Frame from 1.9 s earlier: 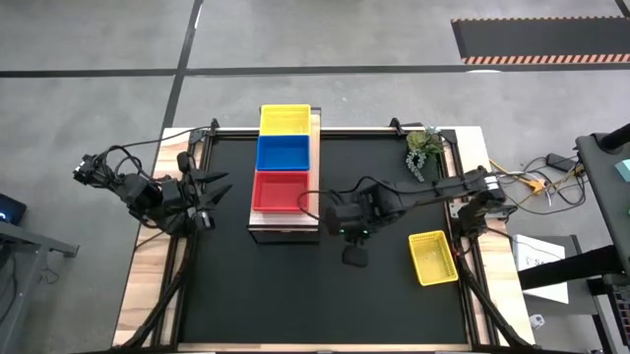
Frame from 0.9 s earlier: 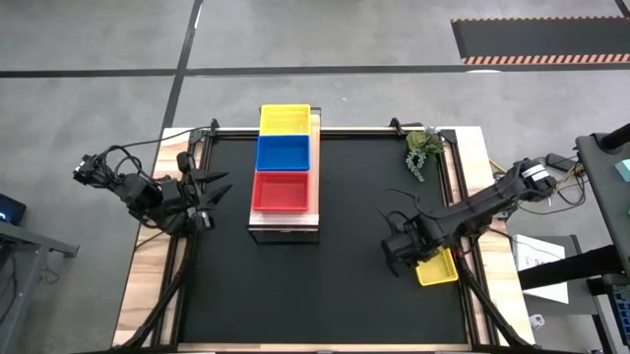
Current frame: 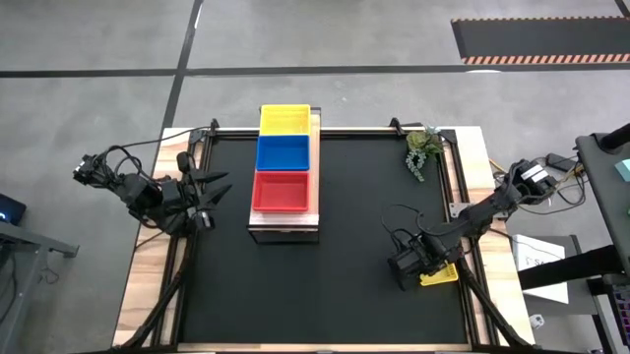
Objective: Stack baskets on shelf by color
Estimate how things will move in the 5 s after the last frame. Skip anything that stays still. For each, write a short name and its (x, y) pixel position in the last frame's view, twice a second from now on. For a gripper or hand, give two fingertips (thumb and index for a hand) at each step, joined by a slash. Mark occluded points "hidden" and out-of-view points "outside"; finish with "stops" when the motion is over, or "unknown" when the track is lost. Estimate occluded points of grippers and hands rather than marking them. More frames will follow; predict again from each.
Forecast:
yellow plastic basket: (433, 258) (432, 258) (413, 248) (382, 205) (350, 163) (328, 131) (307, 112) (299, 103) (294, 105) stops
right gripper: (424, 272)/(413, 268) (421, 269)/(417, 269) (408, 262)/(404, 263) (378, 223)/(375, 224) (348, 185)/(345, 186) (330, 153)/(327, 154) (314, 135)/(311, 137) (308, 127)/(305, 129) (302, 127)/(299, 129) (301, 127)/(298, 129) (304, 125)/(302, 124)

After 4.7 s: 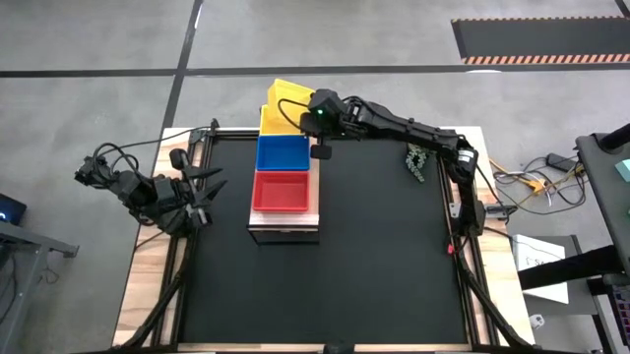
yellow plastic basket: (293, 105) (292, 109) (291, 114) (290, 117) stops
left gripper: (227, 180)/(223, 168) (227, 180)/(223, 168) (227, 180)/(223, 168) (227, 180)/(223, 168) (227, 180)/(223, 168) (226, 180)/(222, 168) (226, 175)/(221, 163) (230, 168)/(226, 161) (235, 156)/(233, 153) (249, 140)/(247, 137) (262, 131)/(260, 128)
right gripper: (301, 127)/(298, 129) (306, 124)/(304, 121) (312, 121)/(310, 114) (315, 119)/(314, 109) (312, 121)/(311, 110) (312, 121)/(311, 111) (319, 128)/(319, 118) (332, 160)/(332, 150) (344, 197)/(344, 191) (350, 214)/(350, 211) (352, 216)/(352, 213)

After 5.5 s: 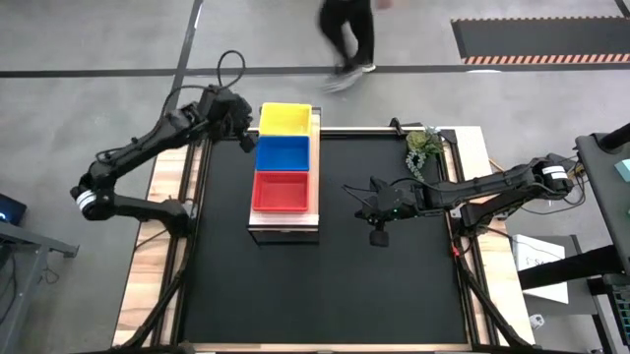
left gripper: (252, 124)/(251, 120) (258, 129)/(257, 125) (258, 127)/(256, 124) (260, 132)/(259, 128) (262, 133)/(261, 130) (262, 133)/(261, 129) (262, 133)/(261, 130) (259, 135)/(258, 132) (259, 139)/(258, 136) (259, 134)/(258, 131) (269, 126)/(268, 123)
right gripper: (354, 216)/(354, 213) (354, 216)/(354, 213) (354, 216)/(354, 213) (354, 216)/(354, 213) (354, 216)/(354, 213) (354, 211)/(354, 208) (346, 174)/(346, 171) (333, 127)/(333, 124) (315, 116)/(315, 113) (306, 117)/(306, 114) (314, 117)/(314, 114)
hand on the right: outside outside outside outside outside outside outside outside (366, 343)/(363, 331) (354, 339)/(350, 327) (368, 340)/(364, 328)

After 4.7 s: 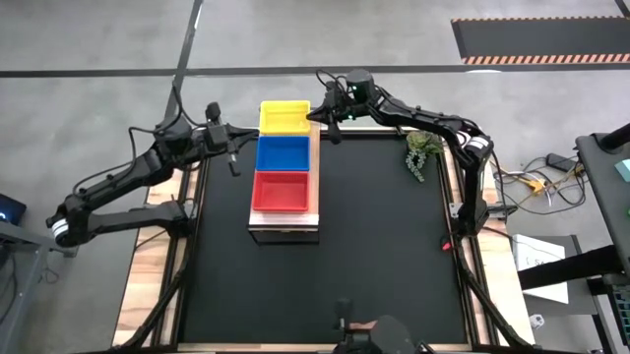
left gripper: (260, 133)/(259, 130) (276, 121)/(275, 118) (280, 123)/(279, 120) (280, 125)/(279, 122) (273, 119)/(272, 116) (265, 117)/(264, 114) (259, 124)/(258, 121) (256, 125)/(256, 122) (255, 126)/(255, 123) (257, 132)/(256, 129) (245, 140)/(244, 137)
right gripper: (305, 118)/(305, 115) (320, 116)/(320, 113) (339, 128)/(339, 125) (344, 129)/(344, 126) (345, 128)/(345, 125) (336, 117)/(336, 114) (314, 90)/(314, 88) (303, 98)/(303, 95) (304, 101)/(304, 98) (305, 101)/(305, 98) (319, 115)/(319, 112)
hand on the right: (353, 337)/(349, 325) (378, 341)/(374, 330) (398, 345)/(395, 334) (403, 347)/(400, 337) (403, 347)/(401, 337) (389, 336)/(388, 324) (355, 309)/(360, 289) (344, 316)/(345, 299) (345, 319)/(346, 301) (352, 327)/(353, 307) outside

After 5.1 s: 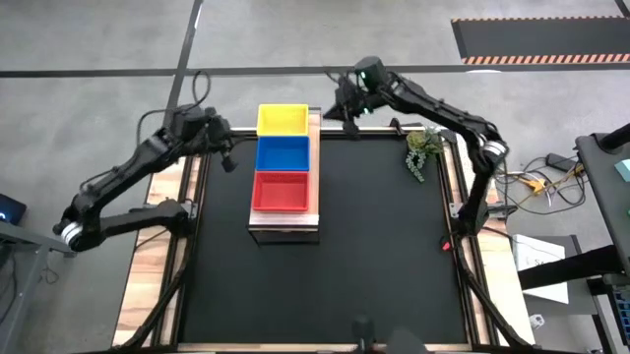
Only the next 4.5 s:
left gripper: (242, 142)/(241, 139) (230, 170)/(229, 168) (234, 179)/(233, 177) (242, 185)/(241, 182) stops
right gripper: (322, 118)/(322, 115) (343, 173)/(343, 170) (386, 191)/(386, 188) (411, 201)/(411, 199) (409, 217)/(409, 215) stops

